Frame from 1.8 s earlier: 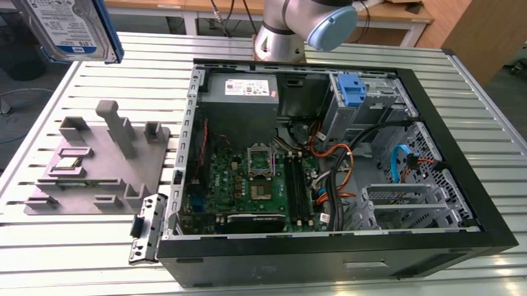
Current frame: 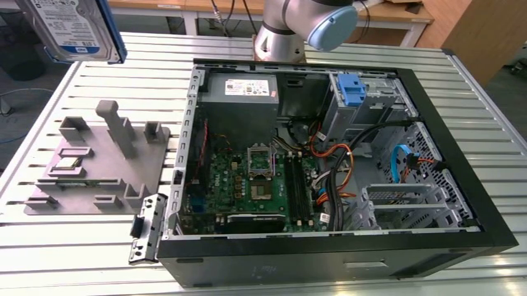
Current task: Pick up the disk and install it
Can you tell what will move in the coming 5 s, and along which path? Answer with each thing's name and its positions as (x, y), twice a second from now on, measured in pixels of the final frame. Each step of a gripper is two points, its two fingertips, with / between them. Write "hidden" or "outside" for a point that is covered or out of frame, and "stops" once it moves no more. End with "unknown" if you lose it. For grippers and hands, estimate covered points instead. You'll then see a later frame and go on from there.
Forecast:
hard disk in blue caddy: (68, 14) (71, 14) (75, 14) (77, 14) (78, 15) (79, 15) (80, 15) (80, 15) (84, 15) (89, 15) (94, 15)

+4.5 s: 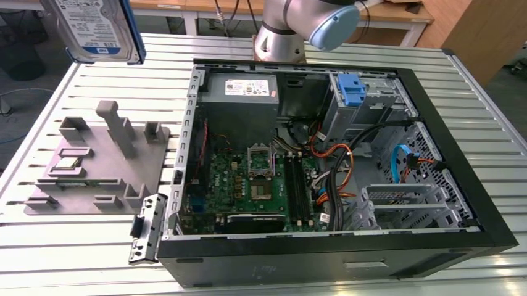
hard disk in blue caddy: (89, 15) (94, 15) (99, 15) (104, 15) (110, 15) (115, 16) (118, 16) (120, 16) (122, 16) (124, 16) (127, 16)

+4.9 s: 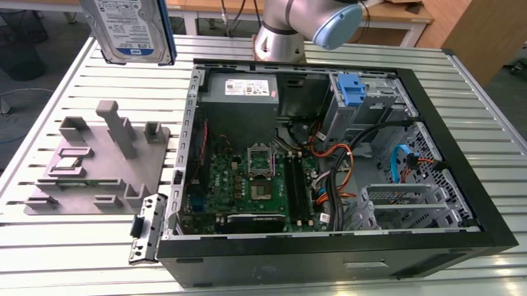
hard disk in blue caddy: (125, 16) (133, 16) (141, 16) (150, 17) (158, 17) (168, 18) (181, 18) (197, 19) (208, 19) (218, 20) (228, 20)

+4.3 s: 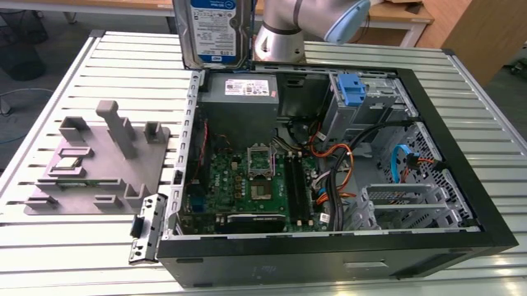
hard disk in blue caddy: (214, 20) (224, 20) (233, 21) (243, 21) (253, 21) (266, 22) (280, 22) (292, 22) (302, 23) (312, 25) (318, 28)
gripper: outside outside outside outside outside outside outside outside outside outside/(317, 1) outside/(325, 4)

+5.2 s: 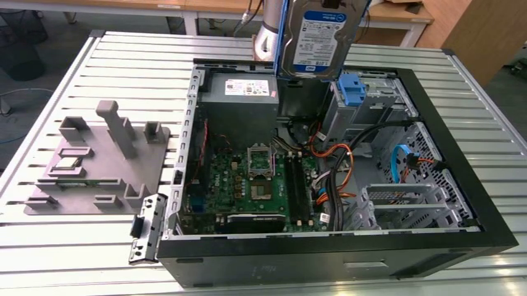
hard disk in blue caddy: (320, 30) (325, 36) (329, 42) (333, 48) (337, 55) (342, 63) (348, 73) (352, 82) (355, 89) (357, 94) (357, 94)
gripper: outside/(327, 6) (328, 1)/(332, 11) (333, 7)/(336, 18) (337, 14)/(341, 25) (341, 21)/(346, 33) (346, 29)/(351, 42) (351, 38)/(356, 51) (356, 47)/(362, 62) (361, 56)/(367, 71) (363, 59)/(369, 75) (363, 59)/(369, 75)

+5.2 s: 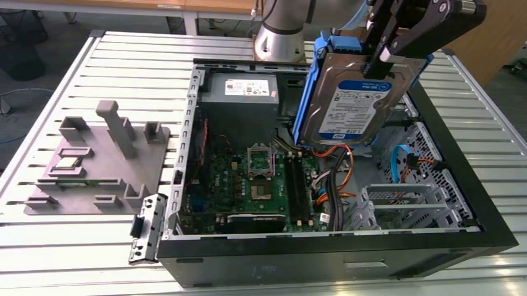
hard disk in blue caddy: (357, 94) (360, 94) (364, 94) (367, 94) (370, 95) (372, 95) (373, 95) (374, 95) (376, 95) stops
gripper: (363, 59)/(369, 75) (364, 59)/(370, 75) (369, 59)/(375, 75) (375, 59)/(382, 75) (376, 59)/(383, 75) (378, 59)/(384, 75) (379, 59)/(385, 75) (380, 60)/(387, 75) (382, 60)/(389, 76) stops

